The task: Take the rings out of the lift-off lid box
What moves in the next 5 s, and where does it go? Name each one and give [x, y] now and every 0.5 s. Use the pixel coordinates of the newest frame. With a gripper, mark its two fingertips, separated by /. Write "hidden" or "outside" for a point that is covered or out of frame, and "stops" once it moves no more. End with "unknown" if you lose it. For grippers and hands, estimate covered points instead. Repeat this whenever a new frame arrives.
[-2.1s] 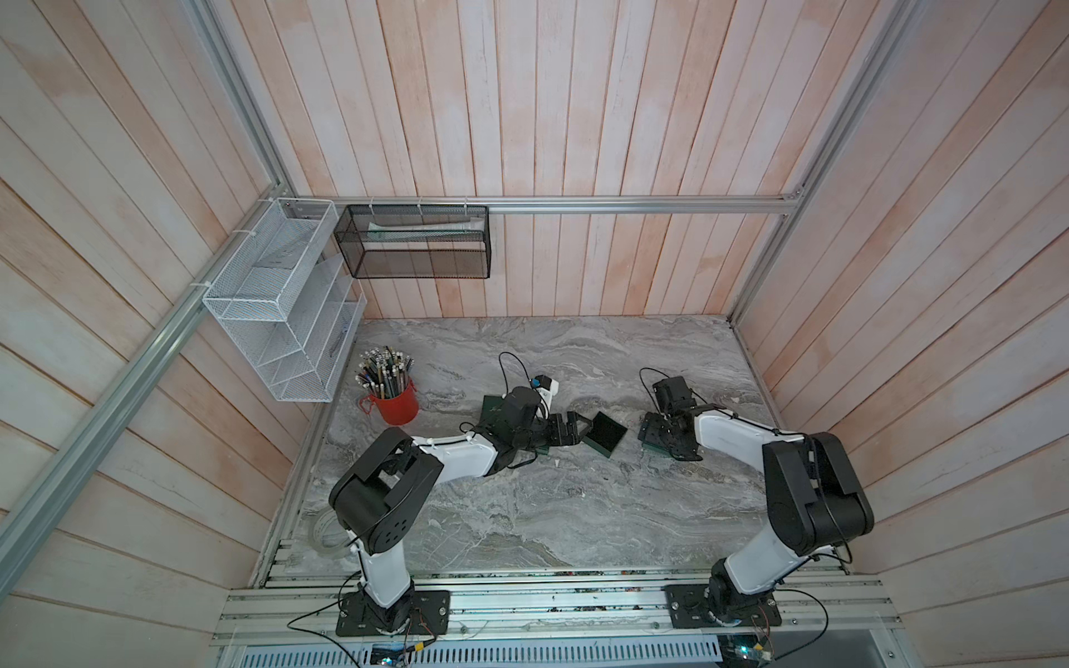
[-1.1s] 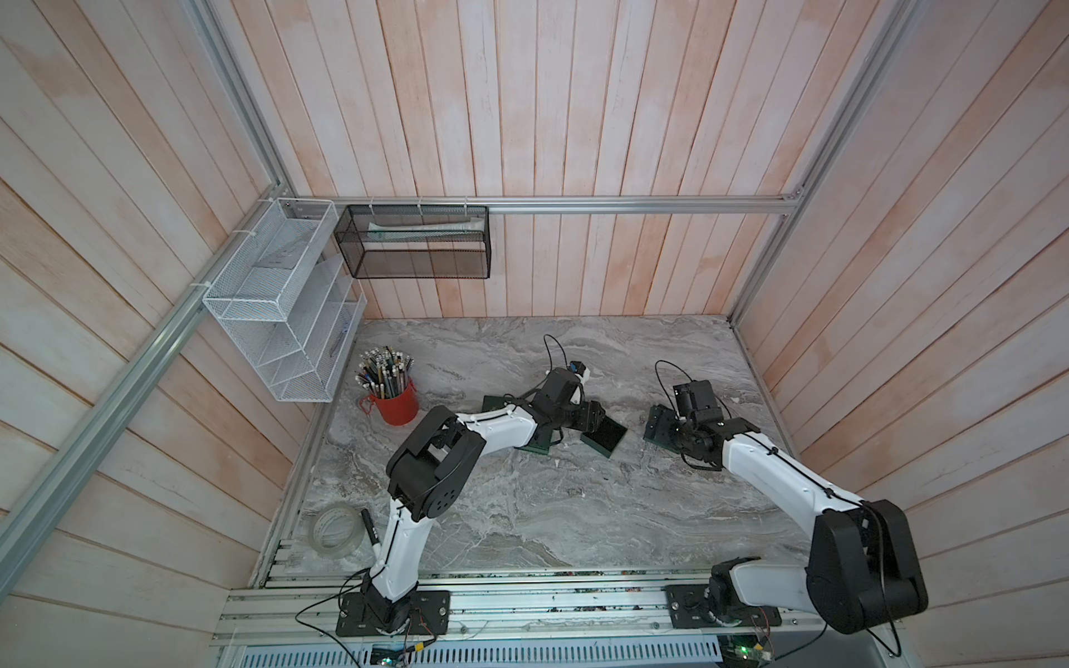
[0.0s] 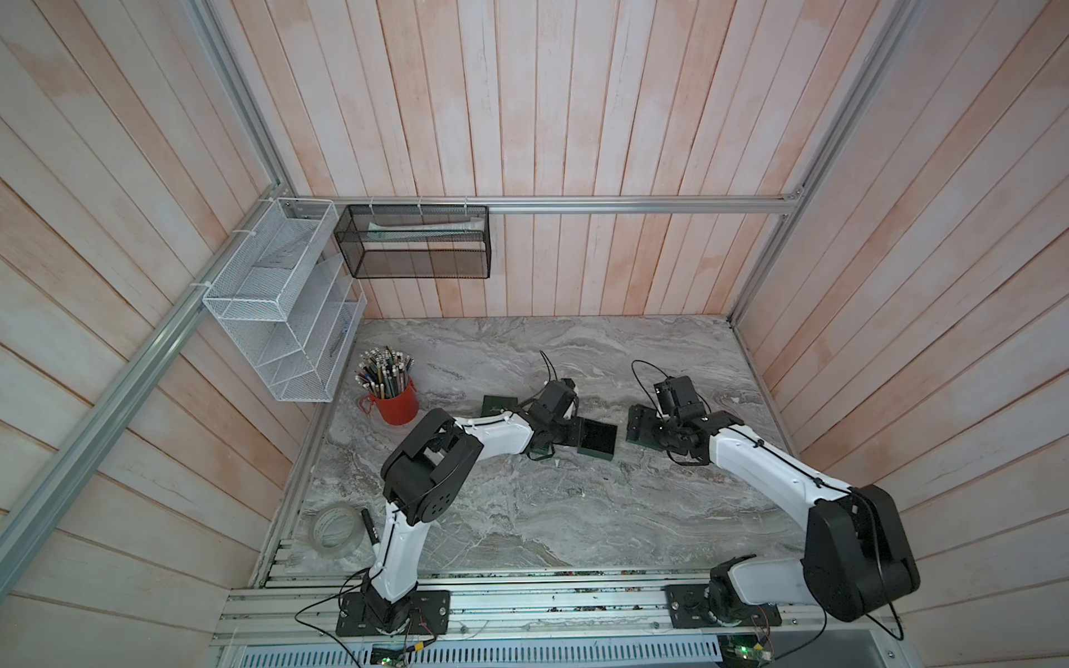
dark green box lid: [646, 428] [631, 423] [615, 425] [608, 425] [602, 422] [599, 423] [597, 426] [593, 431] stops
robot's left gripper: [573, 431]/[587, 433] [574, 431]/[590, 432] [549, 425]/[570, 425] stops
robot's right gripper: [630, 427]/[662, 437] [616, 422]/[648, 429] [595, 424]/[626, 429] [591, 425]/[622, 431] [584, 419]/[615, 423] [585, 422]/[618, 423] [581, 431]/[614, 430] stops

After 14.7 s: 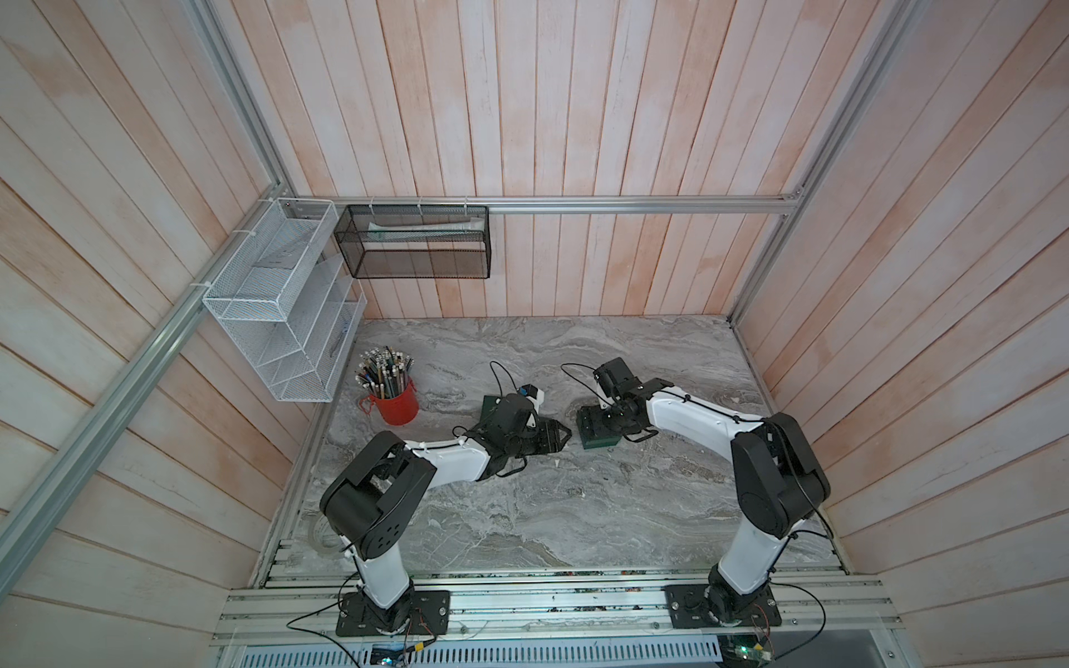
dark green box lid: [598, 426] [598, 424] [605, 423] [605, 419] [603, 418] [605, 421] [609, 430] [610, 435] [614, 426] [620, 415] [622, 417]
robot's left gripper: [551, 436]/[571, 434] [551, 436]/[571, 434] [551, 437]/[571, 434] [552, 436]/[572, 433] [552, 436]/[572, 433] [553, 436]/[572, 434] [560, 430]/[579, 427] [577, 430]/[594, 428] [580, 435]/[597, 432] [590, 440]/[601, 438] [577, 437]/[596, 433]
robot's right gripper: [583, 431]/[614, 427] [584, 429]/[615, 427] [589, 427]/[621, 423] [589, 422]/[621, 419] [588, 423]/[620, 421] [586, 424]/[618, 425] [594, 430]/[625, 433] [595, 437]/[625, 443] [598, 427]/[627, 435] [601, 418]/[629, 428] [607, 423]/[637, 431]

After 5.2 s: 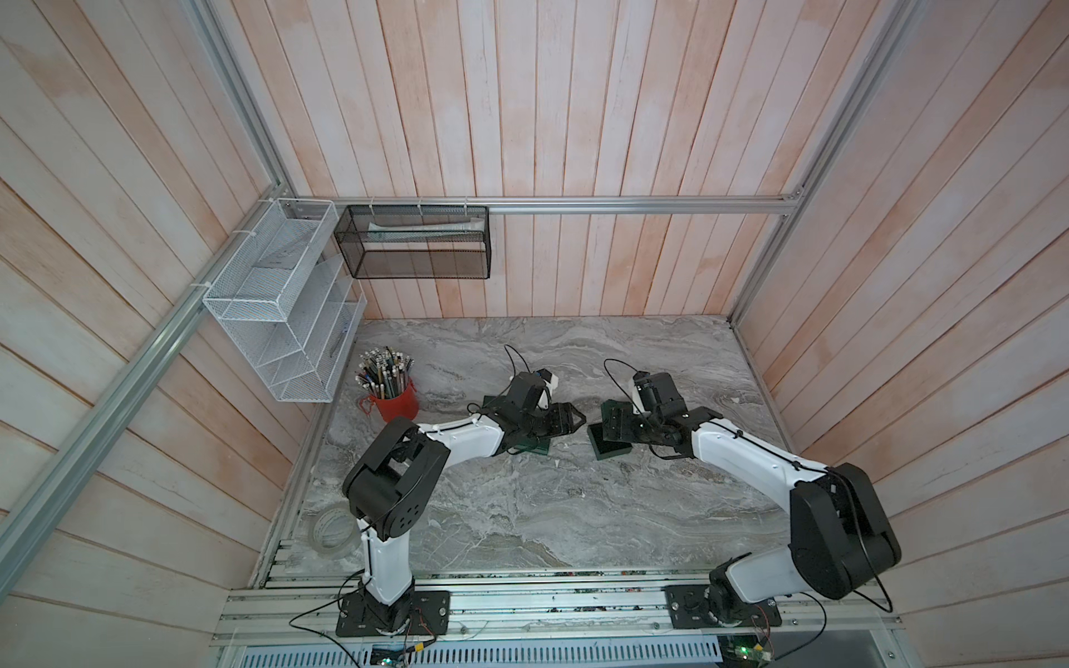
dark green box lid: [620, 421] [617, 425] [615, 428] [616, 429] [614, 431] [611, 432] [610, 433] [604, 435] stops
robot's right gripper: [605, 424]/[636, 428] [602, 431]/[632, 431] [601, 432]/[630, 433] [604, 434]/[634, 433] [601, 435]/[631, 432] [596, 434]/[626, 427] [596, 437]/[626, 429] [591, 441]/[621, 432] stops

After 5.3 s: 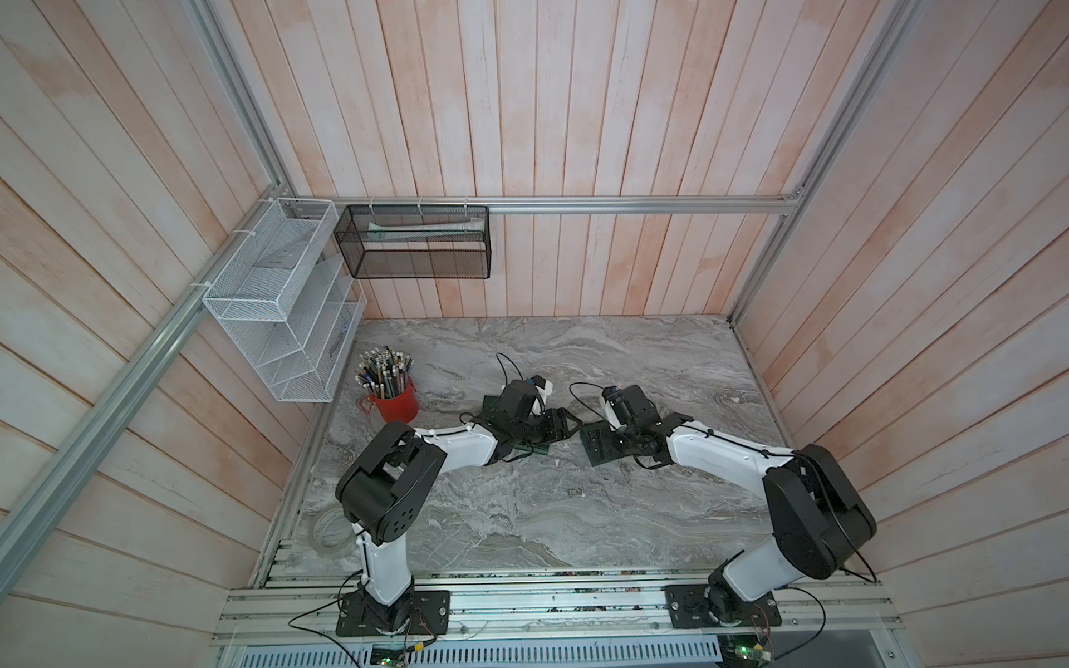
robot's left gripper: [563, 430]/[582, 425] [563, 431]/[582, 425] [563, 432]/[581, 426] [563, 432]/[582, 426] [576, 411]/[595, 408] [574, 409]/[594, 407] [574, 404]/[594, 402] [563, 404]/[583, 401] [557, 410]/[577, 407] [560, 424]/[580, 421] [569, 440]/[588, 435]
robot's right gripper: [589, 446]/[621, 439] [587, 449]/[620, 443] [589, 458]/[623, 455] [590, 451]/[627, 451] [603, 460]/[636, 470] [608, 457]/[628, 476] [609, 450]/[624, 471] [609, 435]/[623, 455] [604, 428]/[621, 440] [605, 436]/[620, 444] [604, 437]/[616, 444]

